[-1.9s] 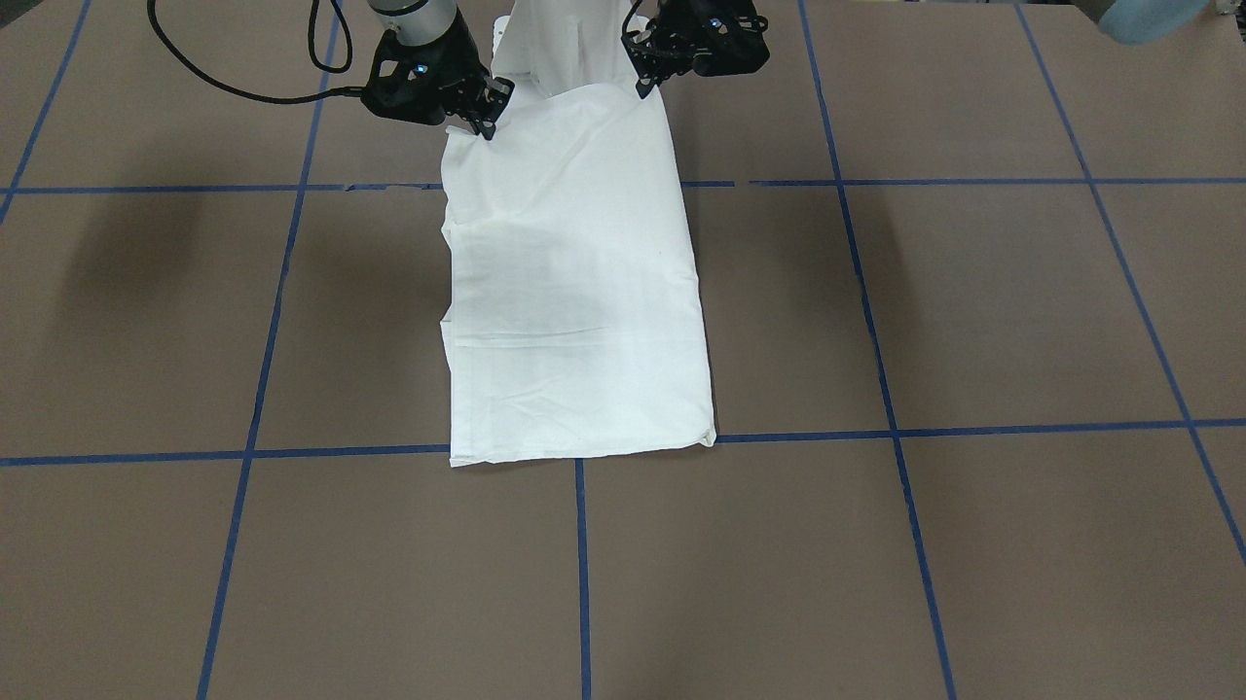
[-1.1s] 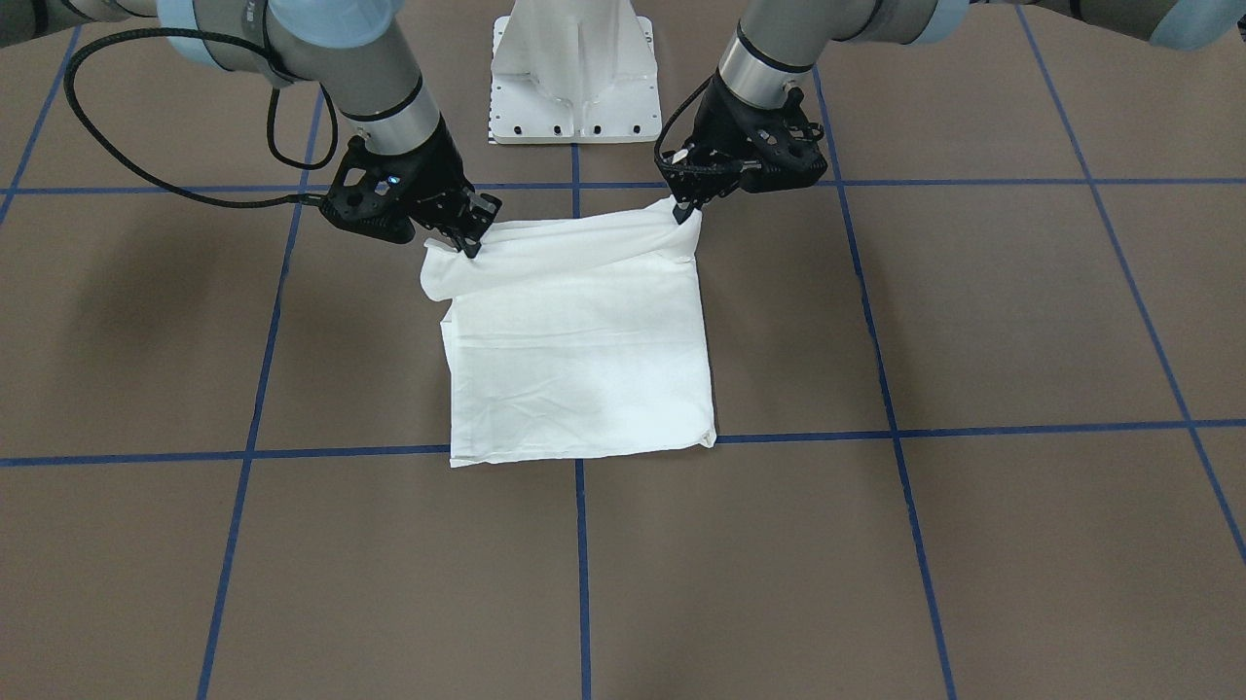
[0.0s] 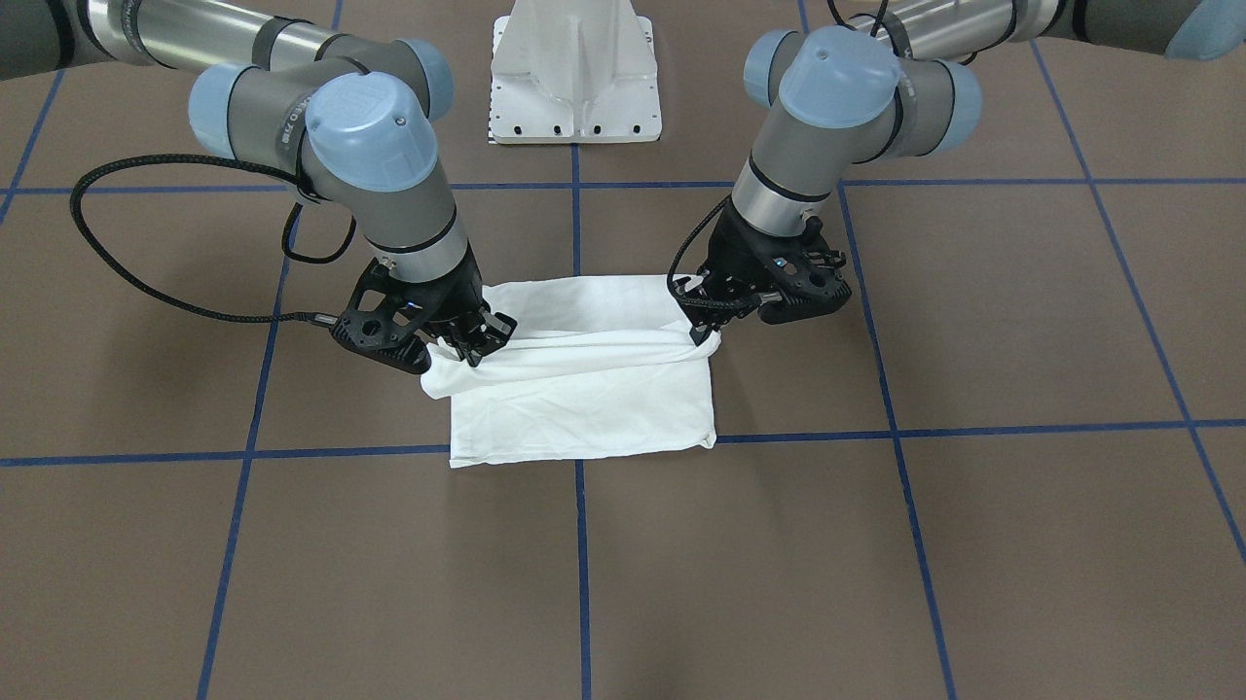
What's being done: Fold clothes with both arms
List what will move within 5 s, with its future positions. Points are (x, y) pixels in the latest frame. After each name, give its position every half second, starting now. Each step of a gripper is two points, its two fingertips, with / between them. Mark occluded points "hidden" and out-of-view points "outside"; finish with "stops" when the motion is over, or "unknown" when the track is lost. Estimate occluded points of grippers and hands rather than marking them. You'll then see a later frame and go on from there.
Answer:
robot's left gripper: (699, 340)/(698, 341) (698, 354)/(697, 355) (718, 356)/(688, 363) (772, 354)/(708, 370) (866, 350)/(799, 360) (926, 350)/(858, 358) (930, 345)/(861, 353) (934, 325)/(864, 334) (951, 325)/(880, 335) stops
robot's right gripper: (475, 359)/(472, 357) (477, 369)/(473, 368) (488, 386)/(444, 368) (507, 378)/(438, 353) (553, 358)/(486, 339) (586, 386)/(520, 366) (581, 425)/(513, 408) (580, 488)/(508, 478) (571, 510)/(494, 504) (570, 448)/(494, 436) (572, 388)/(501, 377)

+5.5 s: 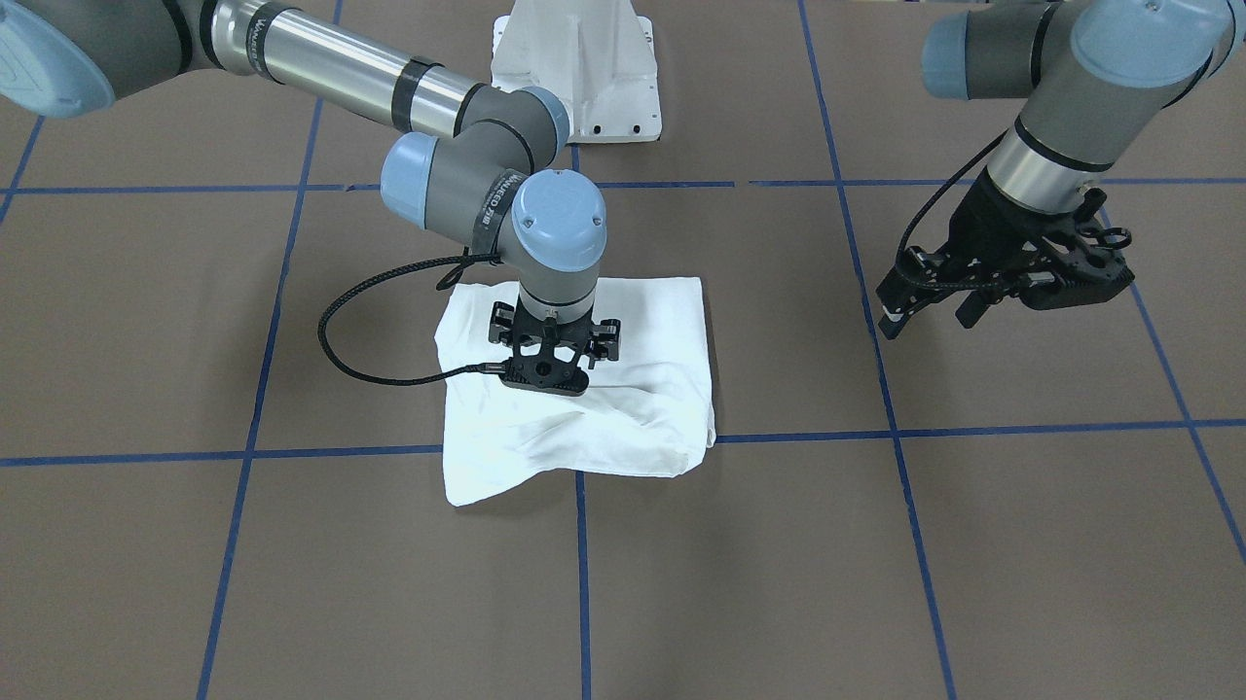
robot's left gripper: (958, 325)/(887, 333) (958, 324)/(887, 333) (958, 325)/(888, 334) (959, 325)/(888, 335) (963, 326)/(891, 335) (1032, 333)/(954, 334) (1209, 330)/(1118, 319) outside outside outside outside
robot's right gripper: (588, 361)/(520, 352) (585, 377)/(519, 369) (583, 409)/(513, 404) (587, 455)/(515, 456) (567, 490)/(492, 493) (455, 503)/(367, 511) (113, 483)/(6, 506) outside outside outside outside

